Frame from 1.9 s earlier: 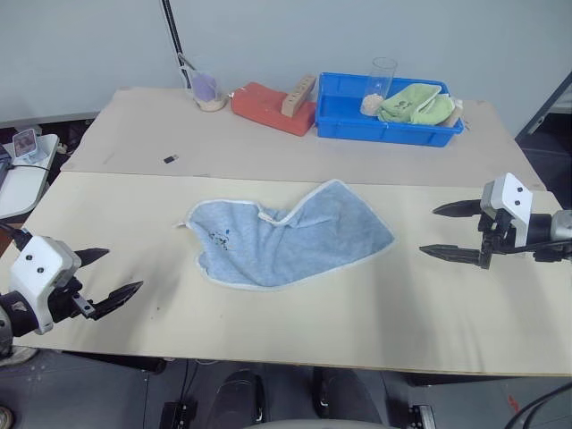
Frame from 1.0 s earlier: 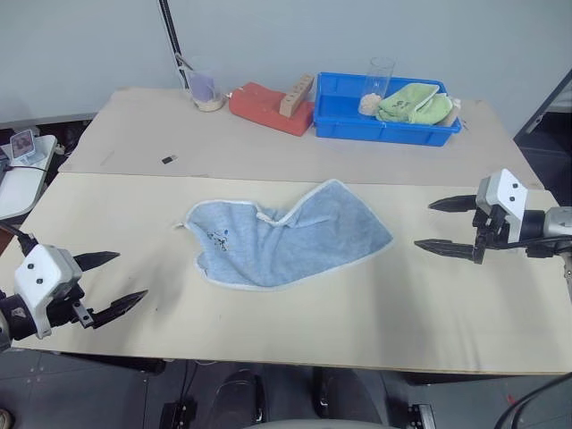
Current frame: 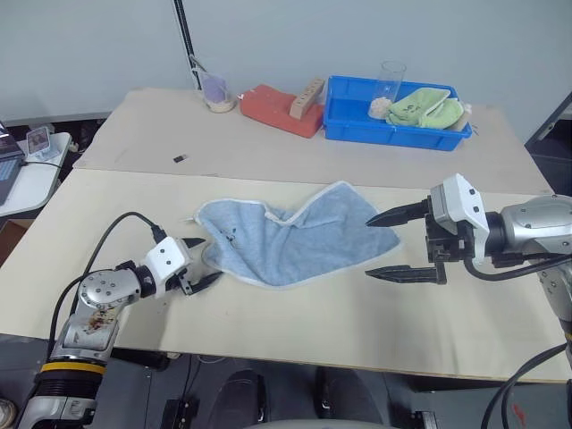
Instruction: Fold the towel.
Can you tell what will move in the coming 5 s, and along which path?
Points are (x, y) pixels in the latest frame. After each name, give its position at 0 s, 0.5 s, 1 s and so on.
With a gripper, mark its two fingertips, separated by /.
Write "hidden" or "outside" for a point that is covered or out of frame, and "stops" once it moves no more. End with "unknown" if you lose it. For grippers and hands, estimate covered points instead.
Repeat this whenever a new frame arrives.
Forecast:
light blue towel: (296, 240) (284, 239) (279, 239) (273, 239) (300, 180) (307, 191) (305, 236) (306, 242) (306, 238) (306, 234) (309, 233)
left gripper: (206, 240)/(223, 272) (206, 267)/(210, 271) (194, 274)/(197, 278) (181, 282)/(184, 285) (190, 176)/(191, 180) (196, 196)/(196, 200) (193, 261)/(194, 265) (188, 249)/(192, 256) (184, 218)/(193, 236) (179, 187)/(194, 216) (193, 192)/(218, 218)
right gripper: (366, 224)/(365, 273) (376, 222)/(373, 265) (375, 232)/(371, 257) (374, 243)/(370, 248) (424, 151)/(423, 155) (437, 187)/(436, 190) (432, 264)/(430, 267) (428, 252)/(422, 258) (435, 226)/(419, 240) (443, 201)/(416, 222) (425, 213)/(398, 238)

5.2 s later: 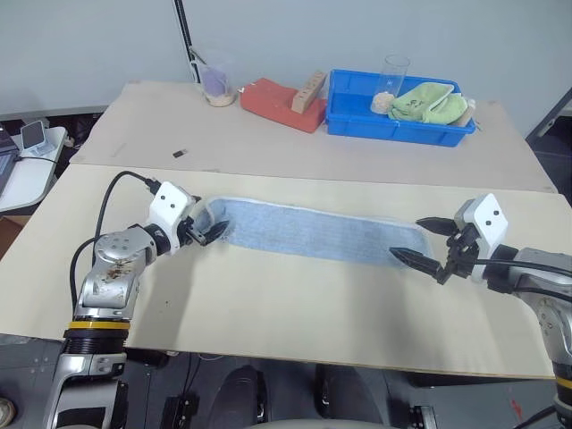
light blue towel: (311, 232) (311, 232) (310, 233) (304, 233) (310, 232) (315, 234) (319, 235) stops
left gripper: (201, 198)/(230, 221) (200, 202)/(225, 227) (221, 210)/(239, 246) (272, 228)/(276, 278) (275, 228)/(279, 278) (276, 223)/(281, 273) (276, 219)/(283, 267) (260, 224)/(277, 258) (244, 230)/(271, 247) (228, 236)/(265, 237) (255, 240)/(259, 240)
right gripper: (416, 222)/(389, 248) (427, 227)/(399, 251) (438, 236)/(407, 252) (427, 248)/(403, 253) (420, 249)/(416, 249) (380, 240)/(376, 241) (341, 231)/(336, 232) (330, 225)/(324, 237) (326, 217)/(317, 243) (322, 210)/(311, 248) (327, 210)/(320, 251)

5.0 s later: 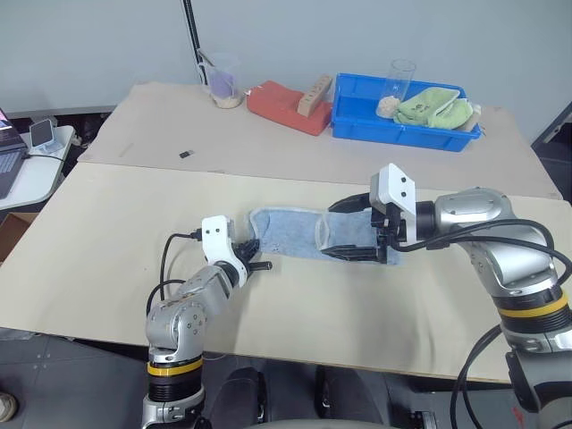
light blue towel: (322, 235) (329, 231) (356, 231) (352, 235) (352, 235) (354, 235) (353, 235) (357, 237) (352, 235) stops
left gripper: (255, 240)/(259, 240) (266, 209)/(271, 211) (380, 221)/(383, 223) (357, 196)/(373, 219) (340, 198)/(351, 215) (337, 224)/(341, 227) (332, 216)/(335, 218) (331, 214)/(334, 221) (304, 199)/(313, 224) (277, 212)/(280, 264) (283, 223)/(286, 277)
right gripper: (327, 210)/(320, 251) (386, 207)/(375, 247) (424, 223)/(408, 262) (418, 209)/(396, 247) (390, 211)/(375, 234) (366, 229)/(364, 231) (387, 228)/(385, 231) (376, 226)/(370, 230) (410, 207)/(388, 219) (407, 209)/(379, 220) (369, 227)/(365, 228)

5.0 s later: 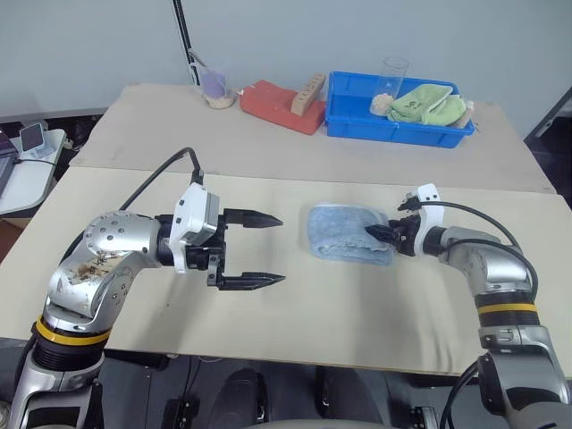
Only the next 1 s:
light blue towel: (350, 234) (408, 208) (411, 210)
left gripper: (283, 223)/(286, 277) (285, 216)/(290, 272) (242, 205)/(258, 249)
right gripper: (369, 227)/(365, 228) (433, 205)/(429, 206) (482, 184)/(451, 194)

